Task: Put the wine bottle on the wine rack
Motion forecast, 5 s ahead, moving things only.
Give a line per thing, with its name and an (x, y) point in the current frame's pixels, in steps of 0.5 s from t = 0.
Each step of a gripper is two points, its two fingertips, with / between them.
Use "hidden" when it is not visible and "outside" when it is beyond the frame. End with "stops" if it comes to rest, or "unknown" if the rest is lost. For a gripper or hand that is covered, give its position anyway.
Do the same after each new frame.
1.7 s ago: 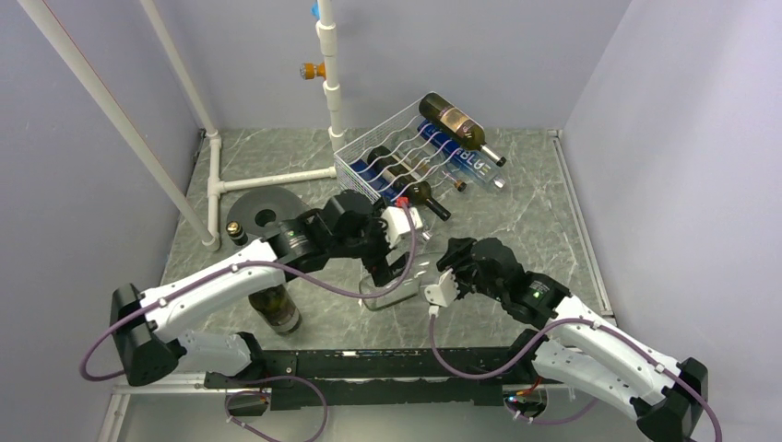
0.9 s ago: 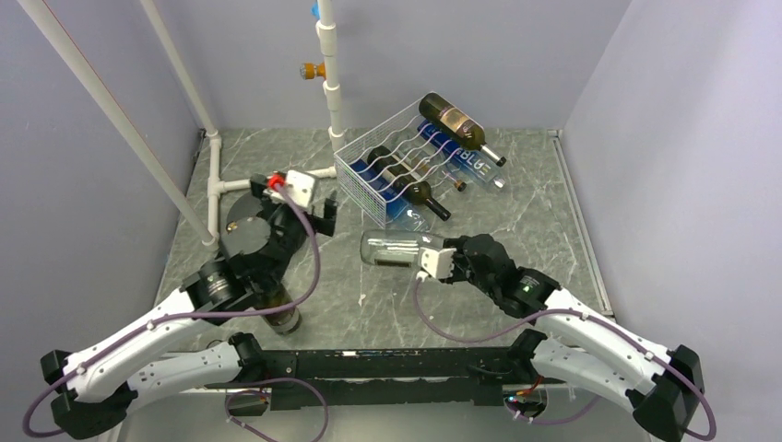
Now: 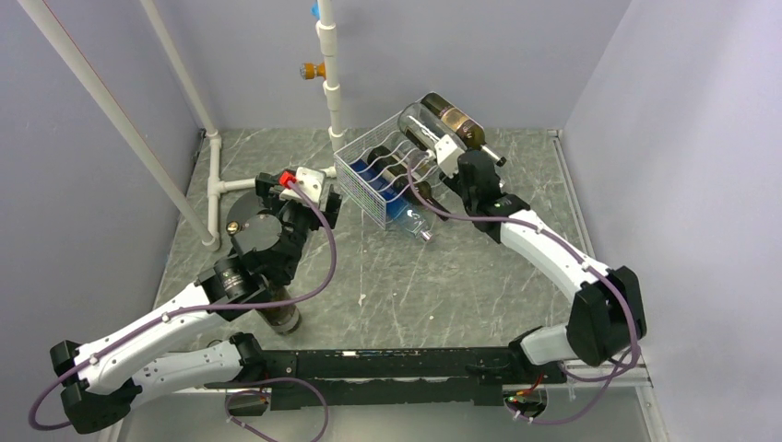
robot's left gripper: (286, 172)/(331, 184) (286, 171)/(330, 183) (286, 170)/(330, 183) (294, 170)/(337, 185) (294, 170)/(337, 185) (294, 170)/(338, 185) (295, 170)/(338, 185) (292, 169)/(336, 184) (283, 168)/(328, 181) (237, 176)/(287, 182) (243, 257)/(279, 264)
robot's right gripper: (469, 180)/(482, 168) (462, 175)/(474, 164) (461, 170)/(472, 160) (461, 173)/(472, 162) (456, 170)/(468, 160) (453, 168)/(468, 155) (447, 162)/(467, 146) (443, 154)/(467, 137) (391, 188)/(418, 161) (391, 199)/(421, 173) (392, 209)/(421, 182)

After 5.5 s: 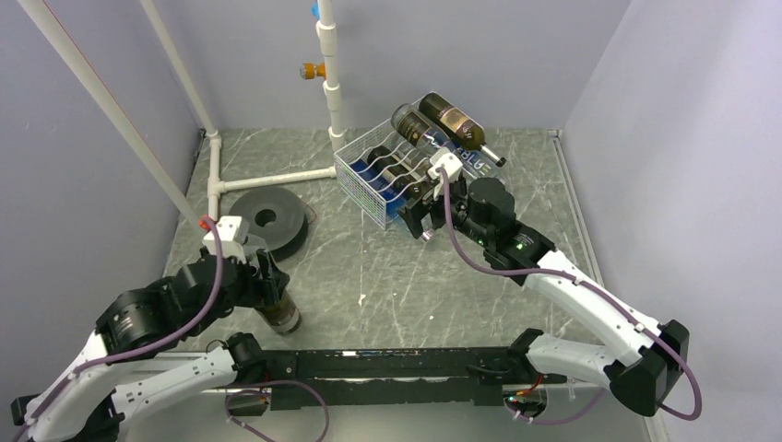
dark green wine bottle: (274, 304) (285, 305) (312, 265) (360, 229) (372, 253) (382, 256) (389, 262) stops
robot's left gripper: (253, 273)/(288, 276) (267, 271)/(280, 272) (308, 233)/(320, 239) (367, 192)/(375, 202) (383, 214)/(389, 223) (397, 220)/(402, 227) (410, 231)/(415, 240) (413, 229)/(417, 238) (413, 230)/(416, 239) (416, 235)/(419, 245) (411, 230)/(423, 263)
robot's right gripper: (397, 209)/(427, 181) (397, 209)/(427, 182) (405, 213)/(435, 186) (434, 234)/(456, 196) (435, 264)/(421, 235) (408, 276)/(378, 262) (407, 271)/(375, 261) (409, 263)/(377, 255) stops

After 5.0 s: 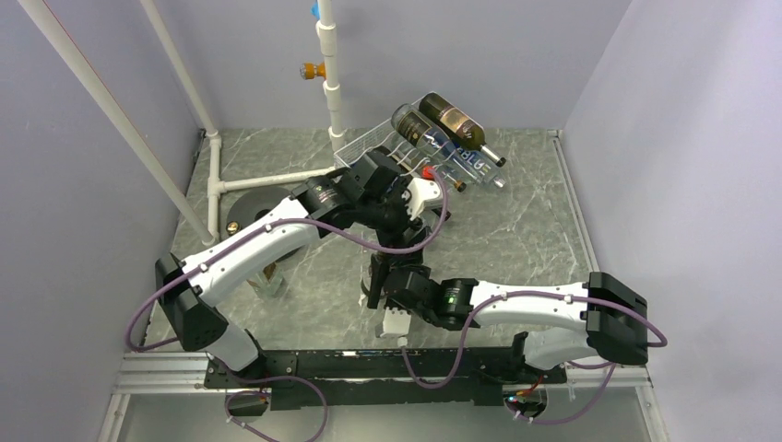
dark green wine bottle: (393, 265) (397, 258) (393, 258) (393, 239) (384, 239) (380, 205) (383, 162) (395, 145) (399, 152) stops
robot's left gripper: (410, 229)/(422, 263) (364, 194)/(389, 229) (278, 167)/(324, 181) (247, 169)/(295, 172) stops
robot's right gripper: (403, 261)/(373, 257) (409, 261)/(384, 249) (401, 267)/(391, 241) (398, 257)/(408, 228) (390, 259)/(404, 230) (385, 233)/(405, 206) (389, 175)/(413, 152) (395, 165)/(416, 144) stops

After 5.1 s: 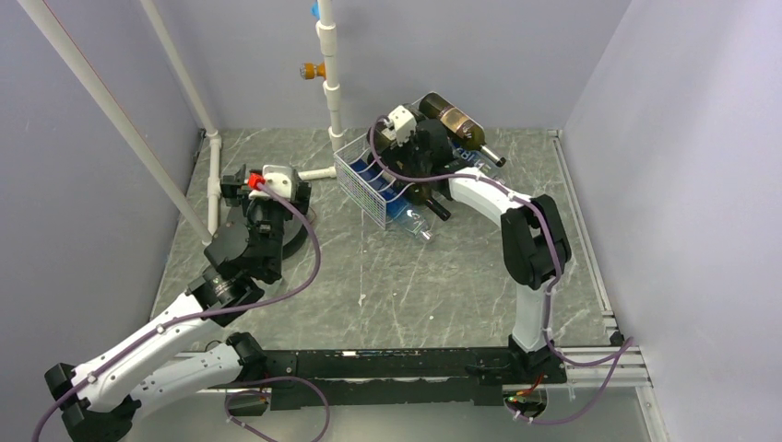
square clear bottle with dark cap: (258, 266) (258, 266) (258, 266) (258, 266) (258, 266) (259, 266) (260, 266) (308, 261) (349, 259) stops
robot's left gripper: (246, 165)/(294, 169) (233, 165)/(283, 168) (244, 165)/(293, 171) (204, 189)/(255, 182) (219, 222)/(262, 213) (226, 238)/(263, 230) (244, 235)/(257, 232) (295, 228)/(307, 229) (357, 229)/(366, 236) (351, 227)/(371, 244) (330, 223)/(364, 244)
robot's right gripper: (391, 162)/(416, 141) (391, 153)/(422, 134) (400, 193)/(434, 174) (408, 219)/(441, 199) (404, 226)/(434, 204) (398, 227)/(427, 206) (395, 230)/(424, 209) (388, 241)/(414, 217) (393, 236)/(419, 212) stops

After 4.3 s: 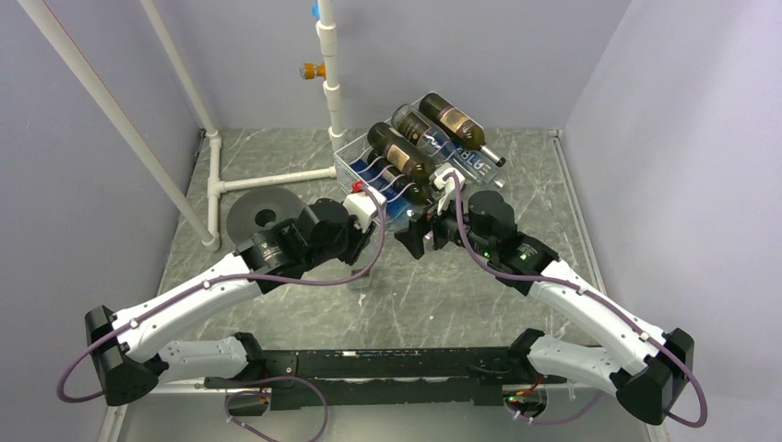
square clear bottle with dark cap: (354, 260) (354, 260) (354, 260) (354, 260) (360, 257) (352, 255) (352, 255) (355, 253) (358, 241) (351, 233) (353, 262)
robot's left gripper: (359, 232)/(368, 240) (340, 223)/(373, 244) (322, 244)/(353, 267) (332, 255)/(356, 277) (345, 247)/(369, 273) (340, 247)/(369, 268) (339, 255)/(372, 271) (341, 251)/(365, 261) (356, 243)/(377, 262) (331, 238)/(352, 255) (340, 268)/(358, 284)

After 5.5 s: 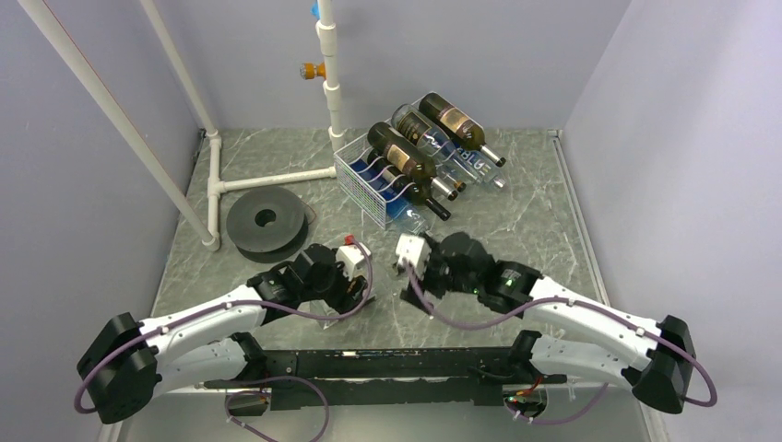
square clear bottle with dark cap: (356, 288) (356, 296) (354, 299) (356, 297) (359, 296) (361, 291) (362, 273) (364, 254) (370, 213) (380, 173) (379, 170)
robot's left gripper: (348, 281)/(363, 299) (350, 283)/(364, 302) (352, 288)/(364, 307) (353, 288)/(365, 308) (352, 291)/(363, 311) (346, 247)/(367, 279) (277, 164)/(322, 186) (247, 170)/(294, 181) (228, 171)/(277, 177) stops
robot's right gripper: (403, 296)/(415, 258) (416, 308)/(413, 268) (402, 301)/(392, 265) (403, 306)/(393, 273) (401, 296)/(398, 284) (403, 289)/(402, 278) (401, 286)/(403, 275) (404, 271)/(409, 261) (392, 225)/(399, 215) (402, 198)/(409, 190) (401, 193)/(409, 186)

